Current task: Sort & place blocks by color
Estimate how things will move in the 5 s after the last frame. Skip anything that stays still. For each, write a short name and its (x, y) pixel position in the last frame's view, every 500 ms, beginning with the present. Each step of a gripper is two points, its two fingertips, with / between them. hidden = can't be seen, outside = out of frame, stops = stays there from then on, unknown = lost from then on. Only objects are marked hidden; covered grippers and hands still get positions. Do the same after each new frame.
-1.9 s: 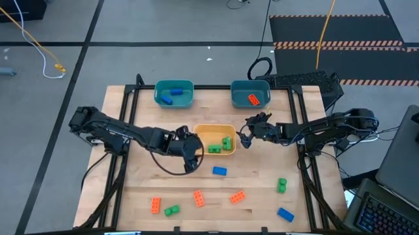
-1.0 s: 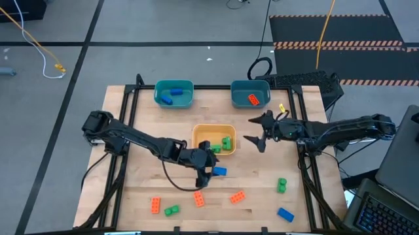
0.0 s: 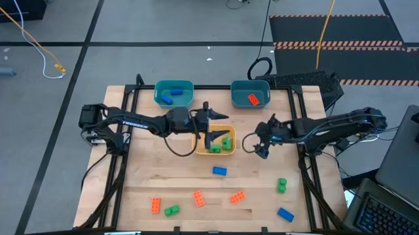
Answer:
green block: (282, 185) (282, 185) hidden hidden hidden hidden hidden (232, 146) (226, 136) (220, 131) (216, 135)
robot's left gripper: (228, 117)/(230, 131) (223, 121)/(224, 133) (218, 131)/(218, 144) (217, 125)/(217, 138) (216, 135)/(216, 149) (216, 133)/(217, 147) (216, 133)/(217, 147) (216, 134)/(216, 147) (210, 131)/(210, 145) stops
robot's right gripper: (254, 146)/(261, 132) (271, 178)/(286, 172) (270, 190)/(288, 188) (274, 188)/(290, 184) (277, 187)/(285, 185) (279, 188)/(284, 186) (272, 182)/(276, 180) (248, 163)/(252, 160) (224, 138)/(227, 134) (216, 136)/(218, 132) (214, 139)/(220, 129)

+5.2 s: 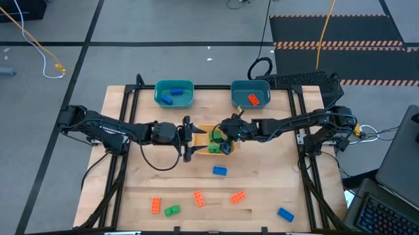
blue block: (219, 171) (219, 171) (219, 171) (219, 171) (219, 172) (212, 162) (207, 154) (205, 152) (204, 139) (189, 109) (174, 90)
robot's left gripper: (207, 133)/(207, 146) (199, 145)/(199, 158) (189, 154)/(190, 166) (187, 154)/(188, 167) (188, 151)/(190, 164) (200, 152)/(199, 167) (202, 146)/(202, 160) (204, 145)/(204, 156) (204, 144)/(204, 150) (183, 93)/(186, 98) (168, 85)/(176, 91)
robot's right gripper: (213, 140)/(218, 129) (218, 159)/(219, 147) (224, 171)/(224, 159) (222, 176)/(223, 164) (221, 175)/(221, 169) (215, 164)/(216, 158) (209, 157)/(210, 151) (207, 153)/(208, 147) (208, 153)/(209, 145) (212, 141)/(220, 127) (214, 139)/(222, 126)

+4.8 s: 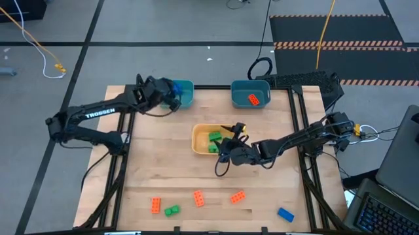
blue block: (175, 88) (174, 93) (175, 98) stops
orange block: (156, 205) (156, 205) (156, 205) (156, 205) (156, 205) (156, 205) (157, 204) hidden hidden (166, 171) (186, 133)
robot's left gripper: (170, 86)/(174, 90) (168, 85)/(178, 93) (179, 117)/(184, 125) (174, 158)/(177, 162) (151, 177)/(154, 179) (135, 204)/(139, 205) (144, 208)/(152, 211) (149, 203)/(162, 207) (154, 200)/(161, 203) (162, 174)/(166, 177) (188, 125)/(191, 130)
robot's right gripper: (214, 139)/(222, 126) (216, 139)/(223, 126) (216, 137)/(224, 124) (204, 158)/(207, 142) (203, 167)/(203, 150) (202, 168)/(203, 151) (203, 168)/(203, 151) (203, 168)/(203, 151) (203, 168)/(203, 151) (202, 166)/(203, 149) (204, 157)/(208, 141)

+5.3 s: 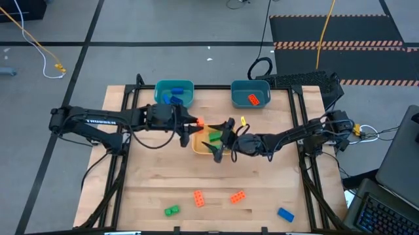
orange block: (200, 125) (202, 129) (205, 133) (208, 136) (210, 130) (222, 108) (239, 89) (240, 93) stops
robot's left gripper: (202, 121)/(203, 127) (205, 127)/(205, 133) (208, 129)/(208, 136) (210, 133)/(210, 140) (206, 130)/(207, 139) (200, 131)/(201, 139) (201, 141)/(201, 147) (200, 142)/(201, 148) (198, 143)/(199, 149) (199, 140)/(199, 146) (200, 140)/(201, 146)
robot's right gripper: (202, 141)/(208, 127) (200, 140)/(207, 126) (200, 140)/(206, 126) (201, 139)/(206, 129) (204, 136)/(207, 130) (217, 110)/(221, 105) (237, 93)/(241, 90) (235, 93)/(245, 88) (228, 106)/(237, 97) (230, 150)/(232, 137) (237, 189)/(234, 173)

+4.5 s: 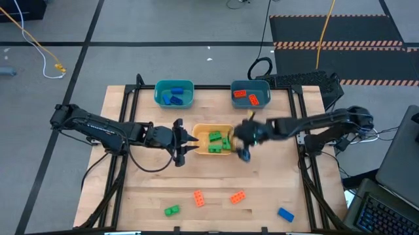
orange block: (238, 197) (238, 197) (238, 197) (238, 197) (234, 187) (239, 133) (244, 110) (250, 93) (247, 94) (243, 100) (243, 100)
robot's left gripper: (199, 140)/(199, 146) (200, 140)/(201, 146) (202, 137)/(203, 143) (201, 137)/(202, 143) (201, 137)/(202, 144) (201, 137)/(202, 143) (204, 141)/(204, 148) (205, 143)/(205, 150) (204, 145)/(205, 152) (204, 145)/(204, 152) (205, 133)/(206, 148)
robot's right gripper: (230, 150)/(232, 137) (237, 189)/(234, 173) (240, 204)/(235, 188) (239, 200)/(236, 189) (235, 189)/(235, 184) (239, 139)/(241, 133) (245, 99)/(249, 95) (250, 92)/(253, 89) (246, 94)/(257, 87) (255, 136)/(261, 126) (269, 177)/(274, 166)

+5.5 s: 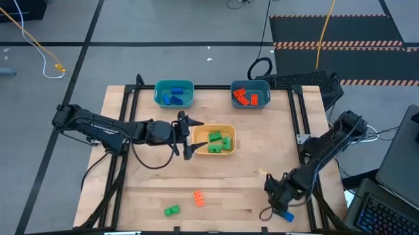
blue block: (285, 215) hidden hidden hidden hidden (223, 151) (214, 149) (211, 151) (211, 153) stops
robot's left gripper: (204, 124)/(208, 142) (205, 114)/(210, 131) (205, 119)/(210, 136) (204, 127)/(208, 145) (201, 131)/(205, 148) (204, 129)/(207, 147) (208, 143)/(208, 163) (207, 142)/(209, 161) (209, 144)/(210, 164) (210, 146)/(211, 165) (214, 147)/(215, 167)
robot's right gripper: (278, 206)/(282, 194) (284, 214)/(291, 204) (283, 223)/(289, 212) (289, 213)/(292, 209) (265, 188)/(267, 183) (226, 153)/(227, 147) (213, 153)/(213, 147) (209, 155)/(209, 148) (209, 157)/(209, 150) stops

